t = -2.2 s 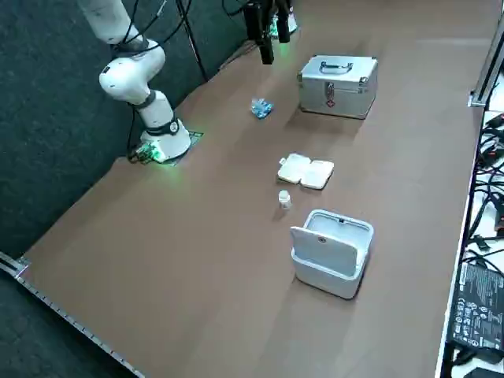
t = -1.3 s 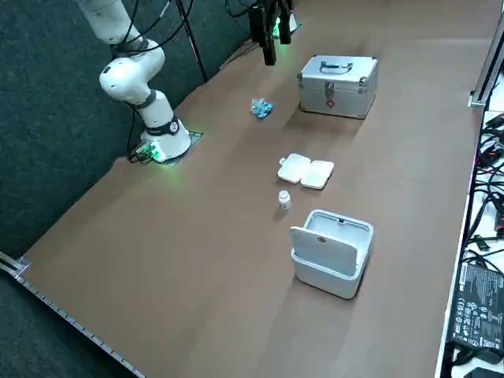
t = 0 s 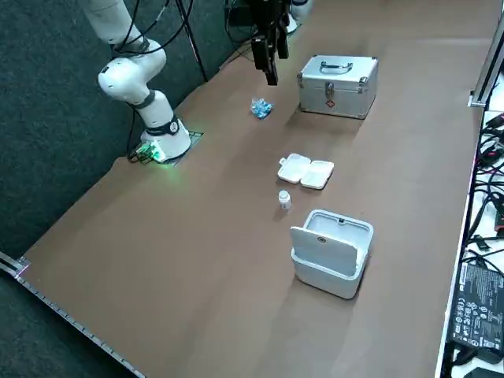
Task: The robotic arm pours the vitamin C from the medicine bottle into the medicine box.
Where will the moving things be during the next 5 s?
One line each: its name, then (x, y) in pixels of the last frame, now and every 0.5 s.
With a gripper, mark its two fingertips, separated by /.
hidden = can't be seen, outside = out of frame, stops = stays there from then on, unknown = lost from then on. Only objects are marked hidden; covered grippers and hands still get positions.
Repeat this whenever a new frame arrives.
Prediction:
black two-finger gripper: (273, 84)/(283, 57) (279, 99)/(280, 72) (284, 114)/(276, 87) (288, 129)/(272, 103) (283, 148)/(265, 125) (278, 166)/(259, 146) (276, 182)/(256, 164) (279, 192)/(259, 174) (282, 202)/(263, 185) (288, 207)/(270, 190) (293, 208)/(274, 191)

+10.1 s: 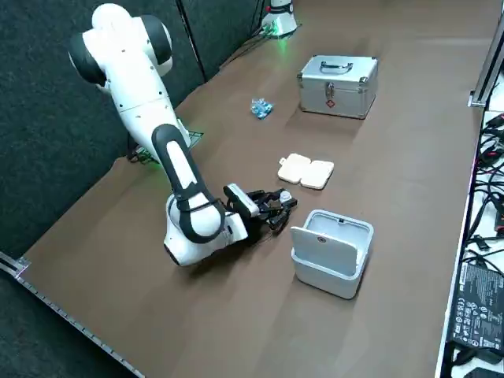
small white medicine bottle: (285, 200) (287, 198) (290, 194) (293, 190) (296, 189) (300, 188) (302, 191) (304, 188) (308, 183) (312, 175) (317, 168)
black two-finger gripper: (296, 202)/(283, 191) (298, 200)/(286, 190) (301, 196)/(288, 187) (303, 193)/(290, 183) (308, 190)/(294, 182) (312, 188)/(298, 181) (312, 193)/(299, 185) (315, 194)/(302, 185) (319, 189)/(305, 181) (323, 181)/(308, 174) (326, 174)/(311, 168)

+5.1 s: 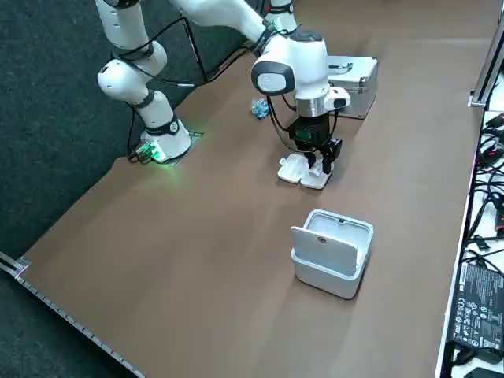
small white medicine bottle: (317, 167) (315, 167) (310, 165) (308, 164) (308, 163) (309, 162) (312, 162) (314, 163) (314, 164) (314, 165) (313, 161)
black two-finger gripper: (327, 172)/(312, 167) (325, 172)/(310, 168) (320, 169)/(304, 166) (318, 168)/(302, 165) (318, 167)/(303, 164) (318, 166)/(303, 162) (321, 167)/(306, 163) (323, 167)/(308, 164) (323, 168)/(308, 165) (324, 169)/(309, 165) (323, 165)/(308, 161)

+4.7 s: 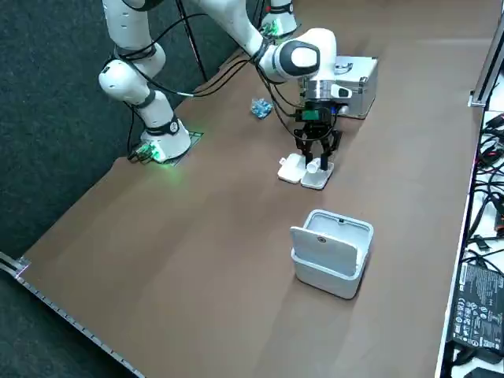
small white medicine bottle: (314, 165) (313, 158) (311, 151) (303, 147) (296, 143) (289, 142) (286, 152) (282, 162) (280, 171) (278, 180) (276, 189)
black two-finger gripper: (324, 169)/(309, 165) (323, 163)/(308, 159) (321, 157)/(307, 152) (314, 153)/(300, 147) (307, 148)/(293, 141) (300, 146)/(286, 138) (297, 155)/(283, 147) (294, 164)/(280, 156) (291, 173)/(277, 164) (289, 181)/(275, 173) (287, 190)/(274, 181)

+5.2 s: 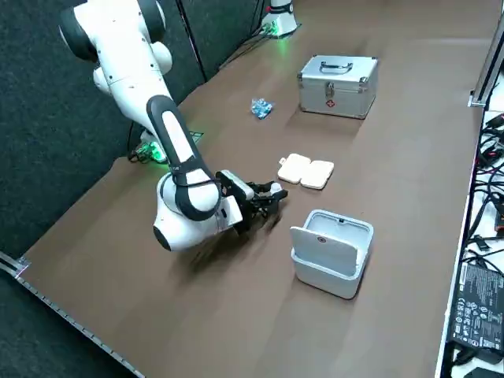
black two-finger gripper: (287, 193)/(273, 184) (289, 195)/(275, 186) (291, 198)/(277, 188) (292, 200)/(275, 187) (292, 202)/(273, 186) (291, 200)/(271, 183) (286, 185)/(267, 165) (280, 170)/(262, 147) (274, 150)/(262, 126) (267, 128)/(265, 103) (259, 105)/(267, 79)

